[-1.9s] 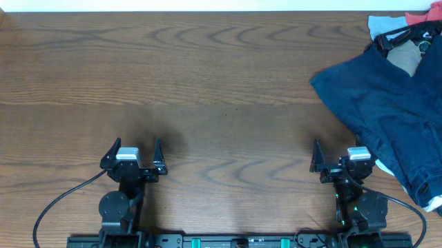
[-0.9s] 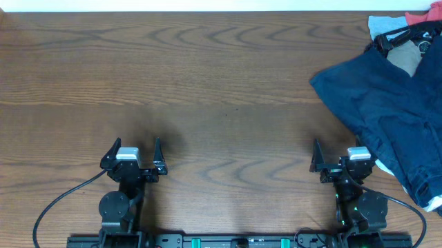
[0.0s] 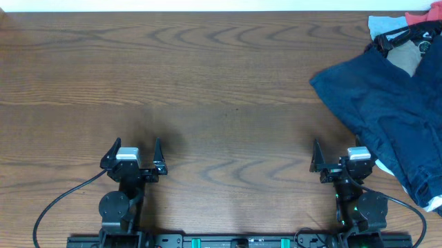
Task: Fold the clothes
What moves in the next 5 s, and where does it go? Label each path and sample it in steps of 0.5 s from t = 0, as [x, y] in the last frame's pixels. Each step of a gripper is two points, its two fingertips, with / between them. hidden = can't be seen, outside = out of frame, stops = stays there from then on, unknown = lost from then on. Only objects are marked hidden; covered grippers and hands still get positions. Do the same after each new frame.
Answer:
navy blue shorts: [401, 114] [401, 114] [401, 114] [401, 114] [401, 114] [401, 114] [401, 114] [402, 111] [403, 107] [405, 104] [396, 109]
robot's right gripper: [316, 140]/[354, 136] [316, 140]/[354, 136] [316, 140]/[354, 136] [316, 139]/[355, 136] [317, 139]/[355, 135] [318, 127]/[358, 122] [312, 112]/[349, 107] [323, 103]/[356, 102] [321, 103]/[343, 103] [340, 107]/[340, 107] [379, 37]/[379, 37]

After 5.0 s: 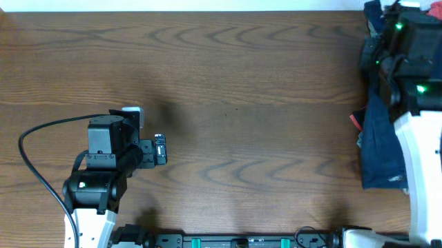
navy blue shorts: [396, 109] [336, 111] [276, 114] [276, 114] [276, 114] [277, 114] [271, 108] [197, 116] [194, 121] [194, 124] [200, 125]
robot's left gripper: [129, 140]/[164, 139] [129, 140]/[164, 139] [128, 138]/[164, 138] [135, 110]/[170, 111] [162, 114]/[187, 104] [189, 118]/[208, 104] [185, 98]/[185, 98] [114, 142]/[114, 141] [120, 172]/[121, 172] [120, 174]/[120, 173] [125, 165]/[126, 164]
robot's right gripper: [379, 37]/[379, 37] [271, 57]/[271, 57] [254, 103]/[284, 85] [299, 113]/[337, 113] [303, 117]/[342, 120] [303, 117]/[342, 120] [304, 121]/[343, 123] [304, 119]/[341, 122] [281, 123]/[307, 125] [273, 120]/[283, 121] [290, 113]/[290, 113]

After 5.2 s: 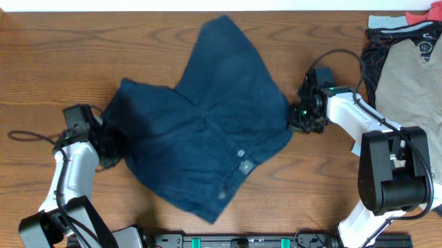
navy blue shorts: [202, 125] [199, 112] [198, 112] [198, 112] [203, 111] [209, 109] [205, 107] [206, 106] [207, 106] [207, 106] [200, 102]
robot's left gripper: [127, 145]/[127, 145] [117, 94]/[123, 87] [137, 163]/[156, 138] [145, 184]/[166, 161] [154, 170]/[157, 166] [142, 121]/[143, 121] [128, 124]/[149, 104] [156, 163]/[178, 143] [176, 163]/[193, 146] [177, 159]/[178, 158] [141, 125]/[141, 124]
robot's right gripper: [290, 128]/[290, 128] [272, 158]/[283, 159] [283, 126]/[307, 125] [281, 93]/[304, 92] [279, 105]/[280, 105] [281, 138]/[281, 138] [260, 150]/[265, 151] [280, 107]/[309, 116] [294, 96]/[323, 104] [311, 111]/[311, 111] [294, 148]/[294, 148]

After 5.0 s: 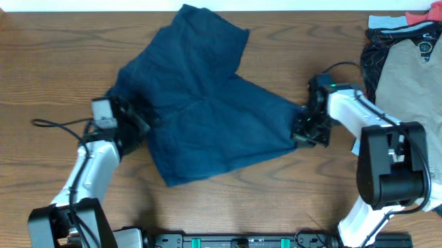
navy blue shorts: [200, 102] [187, 101] [189, 102] [189, 102] [189, 102] [189, 103] [189, 102] [188, 101] [194, 101] [209, 103] [229, 108]
robot's left gripper: [141, 125]/[141, 124] [133, 149]/[152, 125] [143, 188]/[164, 163] [151, 196]/[165, 180] [152, 187]/[159, 178] [147, 185]/[153, 174] [147, 185]/[152, 173] [147, 178]/[151, 168] [150, 175]/[150, 174] [179, 179]/[180, 179] [204, 193]/[204, 192]
robot's right gripper: [294, 148]/[294, 148] [264, 151]/[271, 152] [285, 124]/[307, 130] [289, 139]/[308, 143] [289, 143]/[309, 149] [286, 140]/[299, 152] [279, 146]/[290, 159] [279, 141]/[284, 150] [283, 146]/[283, 146] [316, 146]/[316, 146] [354, 165]/[354, 165]

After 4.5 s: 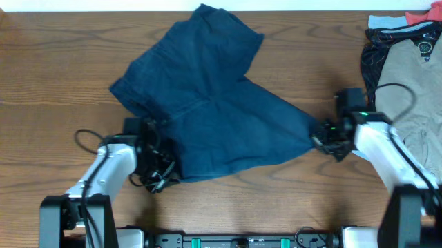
navy blue shorts: [209, 103] [229, 108] [239, 104] [239, 98] [244, 101] [238, 102] [233, 99] [225, 96] [216, 93] [218, 101] [224, 112]
robot's left gripper: [179, 179]/[180, 179] [204, 193]/[204, 192] [191, 163]/[192, 163] [179, 143]/[179, 143] [169, 132]/[170, 132] [154, 126]/[155, 126] [149, 109]/[150, 108] [138, 96]/[139, 96] [122, 112]/[149, 95] [120, 123]/[146, 105] [141, 125]/[154, 116]
robot's right gripper: [316, 146]/[316, 146] [354, 165]/[354, 165] [350, 159]/[350, 159] [359, 117]/[359, 117] [363, 105]/[363, 105] [335, 75]/[335, 75] [313, 57]/[313, 57] [293, 51]/[293, 51] [265, 48]/[292, 45] [275, 74]/[286, 73] [273, 106]/[284, 105]

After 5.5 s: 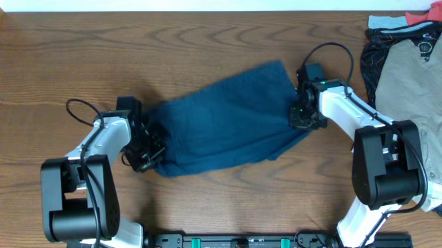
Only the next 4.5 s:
navy blue shorts: [229, 122] [242, 129] [247, 131] [250, 130] [240, 130] [228, 131] [227, 133] [228, 132] [227, 132] [222, 130]
robot's left gripper: [162, 165]/[163, 164] [160, 169]/[166, 164] [144, 156]/[166, 139] [175, 152]/[184, 146] [169, 149]/[170, 148] [167, 128]/[168, 127] [180, 114]/[181, 114] [176, 120]/[176, 119] [172, 121]/[173, 120] [184, 109]/[184, 109]
robot's right gripper: [298, 127]/[305, 128] [306, 134]/[318, 137] [311, 117]/[338, 124] [310, 118]/[336, 124] [296, 117]/[296, 117] [219, 153]/[219, 153] [202, 164]/[202, 164] [256, 125]/[257, 125] [295, 136]/[299, 136] [267, 142]/[269, 142]

